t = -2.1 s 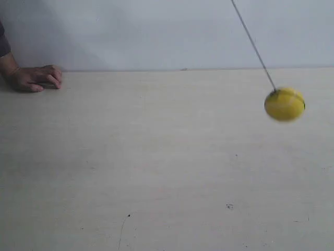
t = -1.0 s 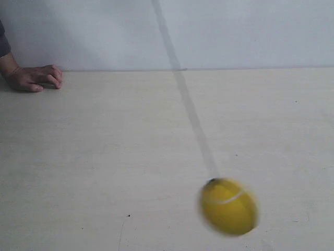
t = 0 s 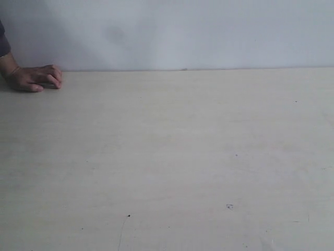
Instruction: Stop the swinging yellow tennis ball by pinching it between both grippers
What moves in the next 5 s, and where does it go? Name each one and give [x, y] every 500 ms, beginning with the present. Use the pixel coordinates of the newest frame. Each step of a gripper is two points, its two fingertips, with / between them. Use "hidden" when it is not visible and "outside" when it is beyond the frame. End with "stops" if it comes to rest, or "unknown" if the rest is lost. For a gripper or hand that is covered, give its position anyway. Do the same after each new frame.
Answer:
yellow tennis ball: hidden [249, 113] [107, 42] [73, 78] [134, 115] [154, 145] [135, 112] [96, 84] [129, 89] [157, 92] [179, 93]
robot's left gripper: outside outside [53, 44]/[54, 45] [56, 54]/[58, 55] [68, 67]/[70, 68] [83, 109]/[84, 111] [87, 106]/[88, 107] [87, 106]/[87, 107] [86, 103]/[87, 104] [86, 101]/[86, 103] [88, 111]/[88, 112]
robot's right gripper: outside [284, 39]/[284, 39] [256, 56]/[256, 56] [252, 61]/[252, 61] [251, 62]/[251, 62] [243, 79]/[243, 79] [234, 89]/[234, 89] [212, 106]/[212, 106] [208, 102]/[208, 102] [207, 101]/[207, 101] [202, 104]/[202, 104]

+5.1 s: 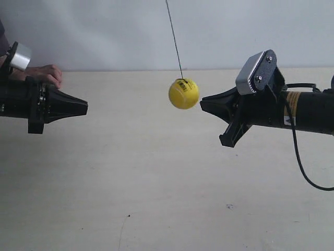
yellow tennis ball: [184, 94] [165, 106] [166, 105] [159, 98] [135, 106] [137, 112] [154, 112] [156, 109] [143, 116] [138, 118] [145, 108]
robot's left gripper: [88, 108]/[89, 109] [90, 99]/[90, 101] [98, 102]/[98, 104] [107, 104]/[107, 105] [107, 103]/[107, 105] [120, 109]/[120, 110] [122, 107]/[122, 108] [122, 104]/[122, 106] [136, 103]/[136, 105] [138, 103]/[138, 105] [124, 100]/[125, 101]
robot's right gripper: [201, 104]/[201, 104] [196, 100]/[196, 100] [193, 97]/[193, 97] [193, 95]/[193, 95] [187, 101]/[187, 101] [182, 101]/[182, 101] [178, 105]/[178, 105] stops

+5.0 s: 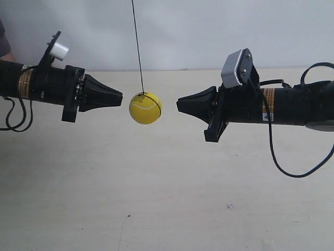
yellow tennis ball: [145, 108] [135, 101] [140, 119] [142, 99] [142, 106] [142, 113] [142, 116] [142, 113] [142, 113] [141, 112] [140, 108]
robot's left gripper: [124, 100]/[125, 101] [120, 95]/[120, 97] [129, 99]/[129, 100] [129, 99]/[129, 100] [129, 99]/[129, 100] [130, 101]/[130, 102] [130, 101]/[130, 102] [130, 101]/[130, 102] [130, 101]/[130, 102] [130, 101]/[130, 102] [114, 94]/[115, 95]
robot's right gripper: [178, 105]/[178, 105] [175, 104]/[175, 104] [168, 108]/[168, 108] [168, 108]/[168, 108] [166, 101]/[166, 101] [160, 109]/[160, 109] [159, 109]/[159, 109] [159, 109]/[159, 109] [159, 109]/[159, 109] [161, 111]/[161, 111] [176, 101]/[176, 101]

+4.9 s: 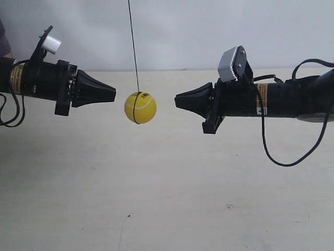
yellow tennis ball: [140, 108] [141, 107] [141, 107] [141, 108] [139, 113] [131, 103] [122, 92] [119, 91] [119, 96] [115, 92] [114, 91]
robot's left gripper: [117, 95]/[117, 96] [113, 93]/[113, 95] [113, 93]/[113, 95] [107, 70]/[107, 72] [62, 9]/[63, 10] outside stops
robot's right gripper: [175, 102]/[175, 102] [176, 101]/[176, 101] [176, 101]/[176, 101] [187, 76]/[187, 76] [221, 20]/[221, 20] outside stops

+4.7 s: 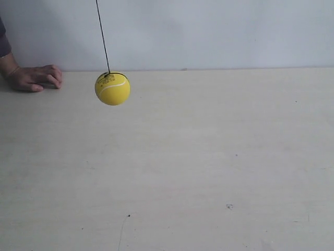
yellow tennis ball: [112, 88] [115, 92] [113, 93] [113, 94] [119, 105] [113, 98] [117, 100] [115, 109] [114, 96] [109, 97] [104, 102]

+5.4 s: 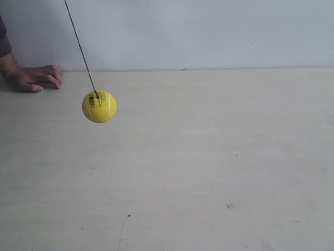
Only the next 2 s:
yellow tennis ball: [99, 106] [89, 130] [93, 121] [94, 112] [85, 116]

